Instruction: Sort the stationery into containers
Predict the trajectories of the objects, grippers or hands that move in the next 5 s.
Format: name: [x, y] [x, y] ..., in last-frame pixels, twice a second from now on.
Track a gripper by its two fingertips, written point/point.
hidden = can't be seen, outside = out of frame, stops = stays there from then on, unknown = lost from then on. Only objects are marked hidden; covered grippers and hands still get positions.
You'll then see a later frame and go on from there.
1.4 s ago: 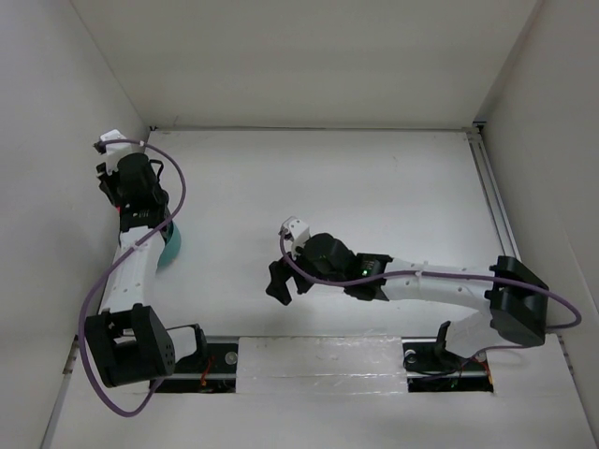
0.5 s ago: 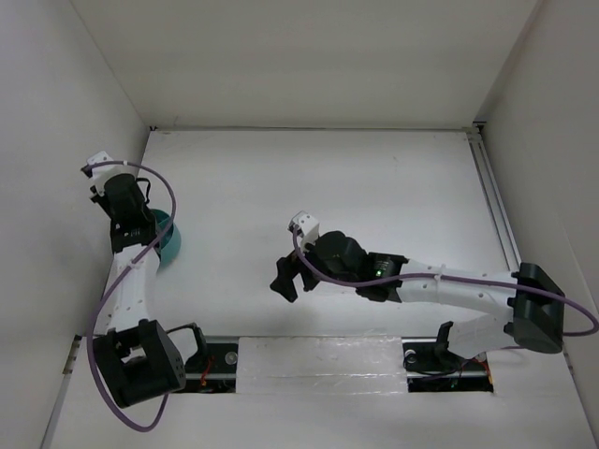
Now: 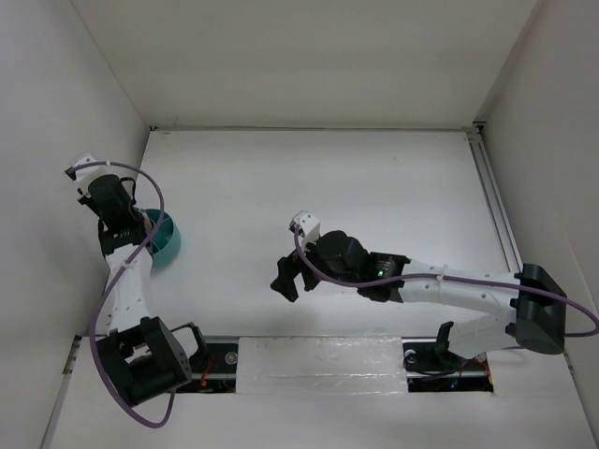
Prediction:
robot's left gripper: [102, 198]/[104, 196] [95, 209]/[98, 207] [98, 213]/[101, 211] [102, 211]/[105, 209] [102, 212]/[105, 210] [104, 217]/[107, 214] [104, 220]/[109, 215] [96, 225]/[112, 208] [77, 207]/[96, 169] [97, 186]/[113, 150] [110, 185]/[131, 152]
robot's right gripper: [271, 284]/[293, 262] [271, 284]/[292, 262] [271, 287]/[292, 264] [272, 291]/[292, 267] [276, 286]/[295, 262] [277, 285]/[297, 261] [277, 284]/[297, 260] [278, 283]/[298, 259] [295, 249]/[324, 241] [329, 242]/[355, 252] [341, 254]/[361, 270]

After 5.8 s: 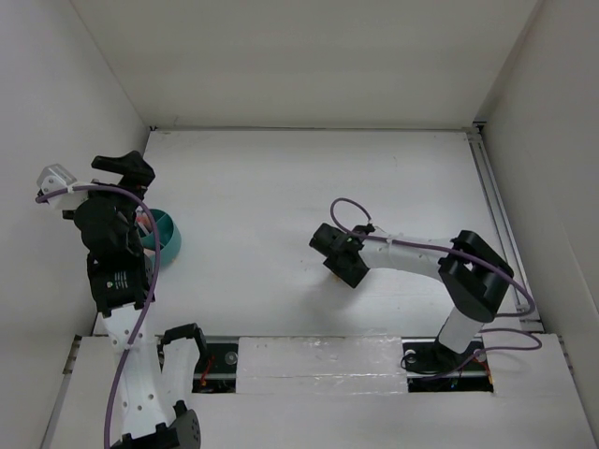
small tan eraser: [340, 274] hidden hidden hidden [190, 215] [187, 221] hidden hidden hidden hidden hidden
robot's left gripper: [112, 183]/[134, 152] [112, 183]/[134, 152] [113, 196]/[134, 163] [107, 245]/[128, 209] [110, 245]/[131, 209] [137, 223]/[163, 196] [167, 210]/[191, 195] [185, 205]/[198, 199] stops
robot's right gripper: [336, 268]/[350, 279] [341, 275]/[341, 276] [299, 244]/[304, 245] [207, 210]/[211, 210] [185, 214]/[187, 214] [180, 221]/[181, 221] [188, 227]/[189, 227] [190, 214]/[192, 214] [197, 214]/[199, 213] [199, 214]/[201, 213] [191, 221]/[193, 220]

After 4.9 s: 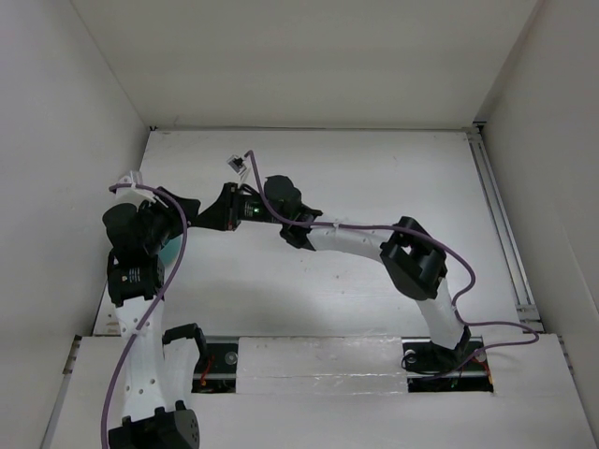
robot's left gripper: [186, 207]/[196, 201] [188, 205]/[194, 202] [191, 204]/[192, 203] [186, 204]/[188, 203] [167, 210]/[169, 208] [159, 188]/[161, 187] [166, 202]/[168, 202] [159, 212]/[161, 212] [155, 216]/[158, 216] [155, 218]/[162, 215] [142, 204]/[170, 195]
robot's right gripper: [192, 221]/[194, 220] [192, 216]/[194, 215] [190, 217]/[193, 216] [188, 218]/[193, 215] [210, 225]/[218, 221] [226, 218]/[233, 214] [236, 211]/[241, 207] stops

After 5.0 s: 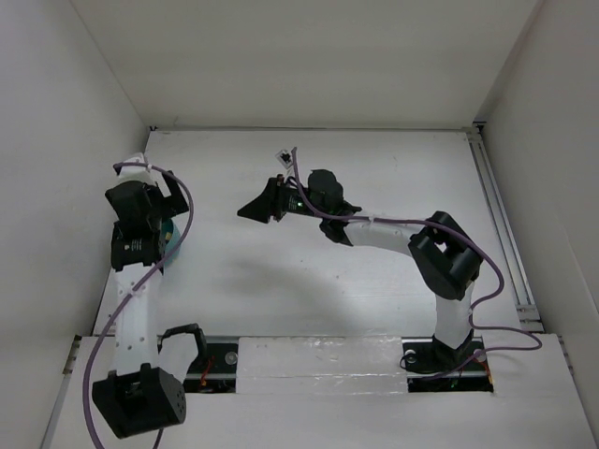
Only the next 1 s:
robot's left gripper: [140, 204]/[175, 193] [129, 217]/[171, 203] [140, 260]/[176, 241]
robot's right gripper: [238, 212]/[245, 208] [252, 191]/[282, 184] [360, 211]/[391, 208]

